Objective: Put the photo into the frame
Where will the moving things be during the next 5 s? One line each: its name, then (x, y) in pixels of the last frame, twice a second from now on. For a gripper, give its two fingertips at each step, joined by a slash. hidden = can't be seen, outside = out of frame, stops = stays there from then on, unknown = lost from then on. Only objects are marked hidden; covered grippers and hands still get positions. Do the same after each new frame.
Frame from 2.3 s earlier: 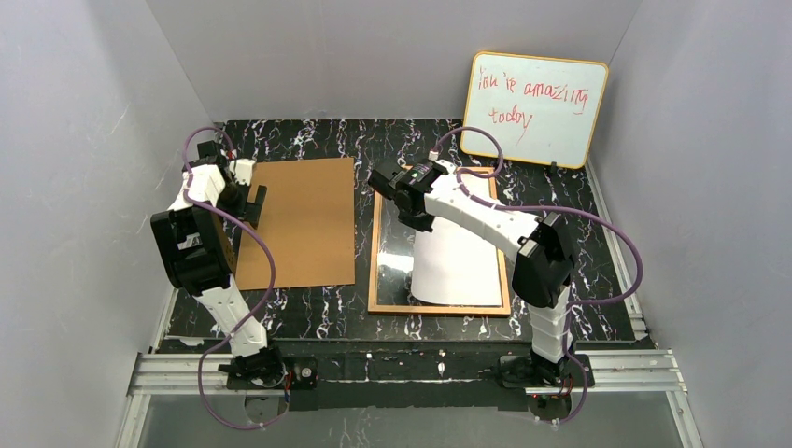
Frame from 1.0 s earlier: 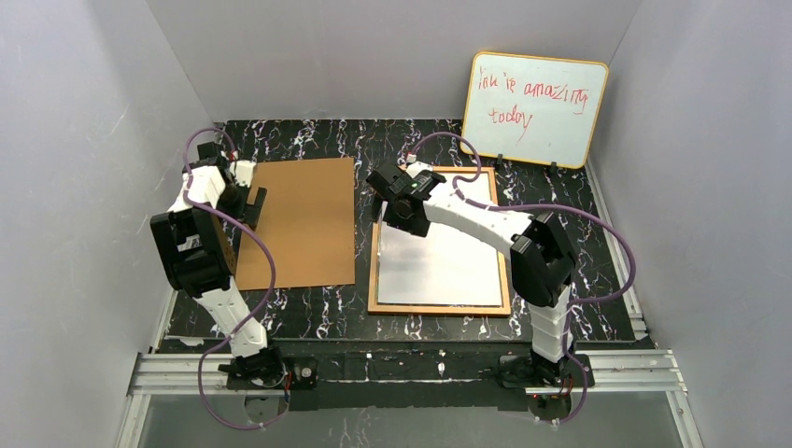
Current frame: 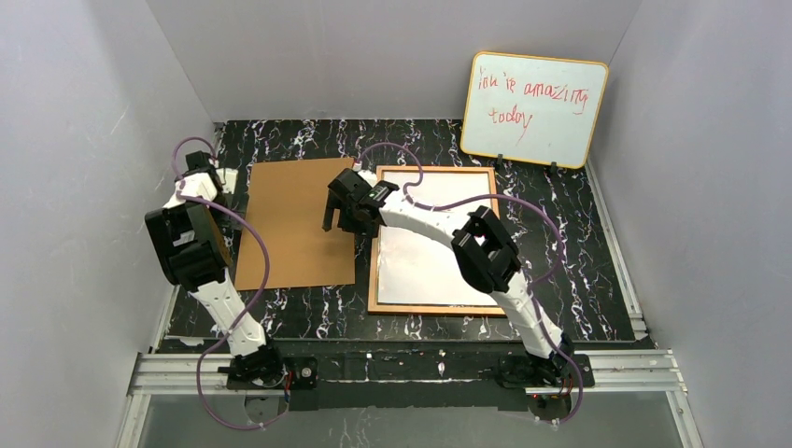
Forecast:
brown backing board: (299, 223) (299, 223) (297, 223) (294, 220) (290, 213) (307, 210) (319, 164) (325, 165) (299, 179) (310, 181) (321, 184)
robot's left gripper: (204, 230)/(237, 234) (209, 229)/(240, 234) (220, 227)/(242, 235) (227, 229)/(241, 234) (232, 229)/(248, 235) (245, 219)/(274, 229) (272, 140)/(296, 172) (281, 189)/(297, 232) (277, 192)/(289, 231) (278, 204)/(278, 204) (278, 188)/(278, 188)
robot's right gripper: (328, 227)/(359, 234) (325, 225)/(356, 233) (325, 220)/(352, 233) (314, 212)/(337, 228) (296, 208)/(314, 222) (322, 219)/(324, 220) (336, 166)/(336, 168) (342, 166)/(343, 168) (316, 184)/(317, 185) (313, 186)/(314, 189) (354, 166)/(367, 182)

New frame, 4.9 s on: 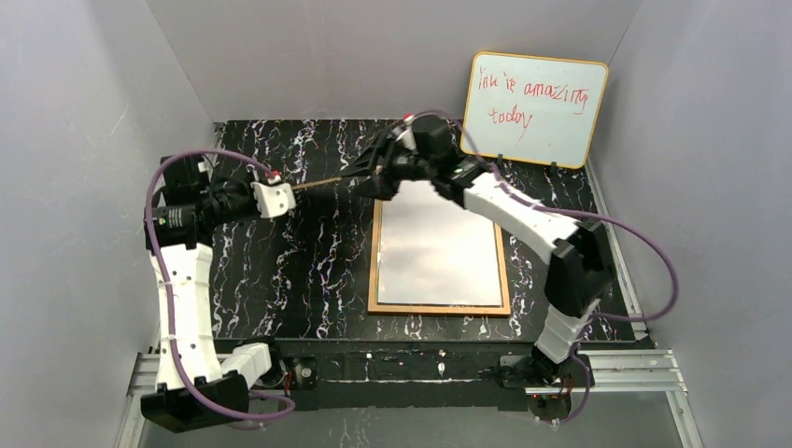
brown backing board: (319, 183) (334, 192) (336, 198) (334, 197) (327, 186) (358, 178) (403, 188) (413, 196) (396, 184) (382, 185) (367, 189)
robot's left gripper: (278, 191)/(278, 191) (284, 191)/(284, 191) (292, 198)/(292, 198) (293, 194)/(293, 197) (266, 124)/(298, 159) (235, 91)/(278, 114) (253, 140)/(288, 156) (302, 184)/(324, 214) (339, 208)/(346, 249) (345, 220)/(342, 262) (346, 222)/(342, 263)
robot's right gripper: (340, 173)/(351, 191) (387, 196)/(399, 175) (360, 220)/(364, 188) (355, 203)/(355, 201) (356, 188)/(356, 188) (402, 160)/(402, 160) (455, 168)/(455, 168) (465, 175)/(465, 175) (439, 164)/(439, 164) (424, 165)/(424, 165) (409, 167)/(409, 167)

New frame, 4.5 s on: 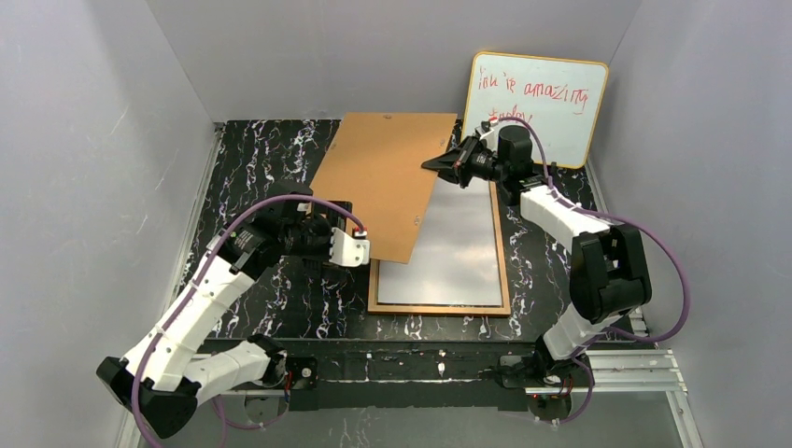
brown backing board: (381, 186) (366, 190) (353, 192) (346, 198) (373, 193) (418, 203) (436, 224) (443, 229) (443, 229) (438, 229) (426, 234)
robot's left gripper: (345, 220)/(342, 262) (346, 223)/(342, 264) (346, 228)/(343, 269) (349, 235)/(347, 276) (361, 233)/(363, 273) (360, 226)/(366, 265) (355, 218)/(366, 254) (335, 213)/(351, 241) (333, 217)/(349, 243) stops
robot's right gripper: (424, 164)/(424, 165) (408, 167)/(408, 168) (394, 171)/(394, 171) (386, 174)/(386, 175) (428, 167)/(428, 167) (466, 176)/(466, 176) (483, 196)/(483, 197) (483, 196)/(483, 196) (482, 196)/(482, 197) (475, 195)/(475, 195) (468, 202)/(468, 202)

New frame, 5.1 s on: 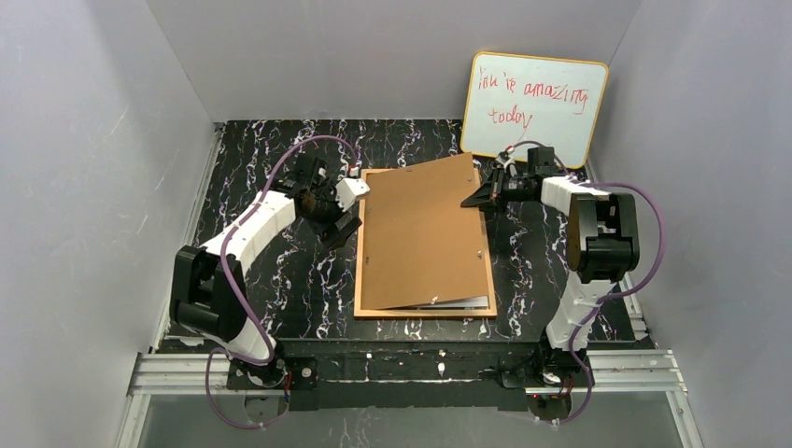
white photo sheet: (424, 241) (401, 246) hidden hidden hidden hidden hidden hidden hidden hidden hidden
brown backing board: (423, 235) (401, 242) stops
wooden picture frame: (423, 243) (400, 247) stops
robot's left gripper: (328, 220)/(345, 246) (301, 221)/(322, 241) (302, 226)/(322, 246) (305, 233)/(326, 251) (311, 249)/(331, 263) (317, 251)/(333, 263) (320, 252)/(336, 263) stops
robot's right gripper: (461, 205)/(461, 205) (434, 204)/(442, 213) (432, 198)/(457, 211) (438, 190)/(465, 204) (442, 221)/(464, 234) (441, 227)/(463, 240) (432, 237)/(448, 244) (413, 303)/(429, 306) (411, 302)/(425, 306) (408, 309)/(422, 313) (410, 313)/(423, 317)

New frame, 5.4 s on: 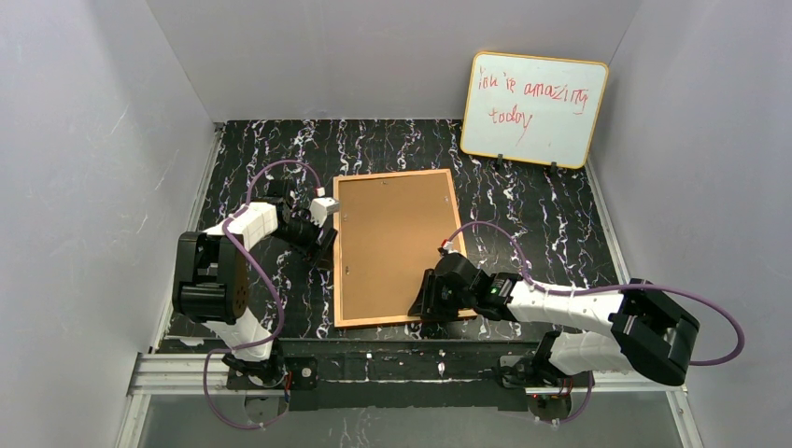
robot's right gripper: (410, 312)/(423, 315) (408, 310)/(420, 313) (403, 307)/(415, 310) (402, 301)/(414, 303) (412, 313)/(424, 315) (412, 308)/(422, 310) (412, 308)/(421, 310) (412, 312)/(421, 314) (410, 310)/(419, 312) (409, 306)/(417, 308) (383, 277)/(403, 279)

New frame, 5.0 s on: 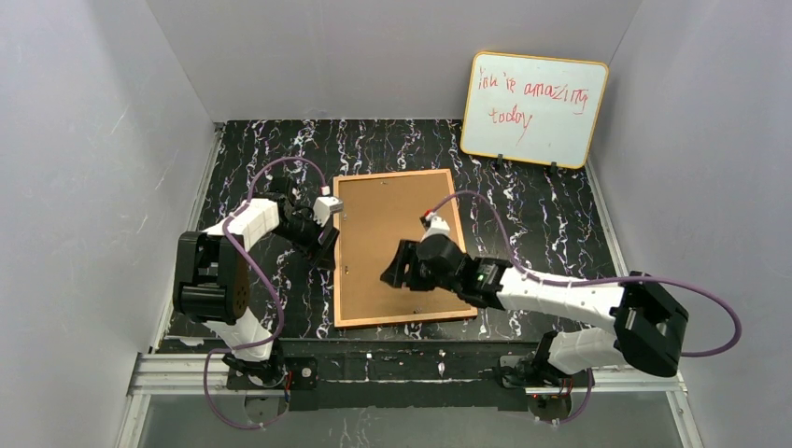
robot's left gripper: (323, 258)/(336, 269) (324, 256)/(337, 267) (324, 255)/(336, 264) (326, 252)/(338, 261) (329, 255)/(338, 261) (335, 262)/(337, 263) (335, 263)/(336, 264) (335, 264)/(336, 264) (335, 264)/(336, 264) (335, 264)/(336, 264) (335, 248)/(341, 249)
robot's right gripper: (383, 275)/(403, 277) (449, 242)/(470, 250) (445, 248)/(465, 256) (439, 251)/(456, 258) (410, 235)/(425, 240) (354, 262)/(364, 264) (350, 267)/(351, 267) (346, 267)/(346, 267) (344, 268)/(344, 268) (349, 261)/(349, 261) (348, 228)/(353, 229)

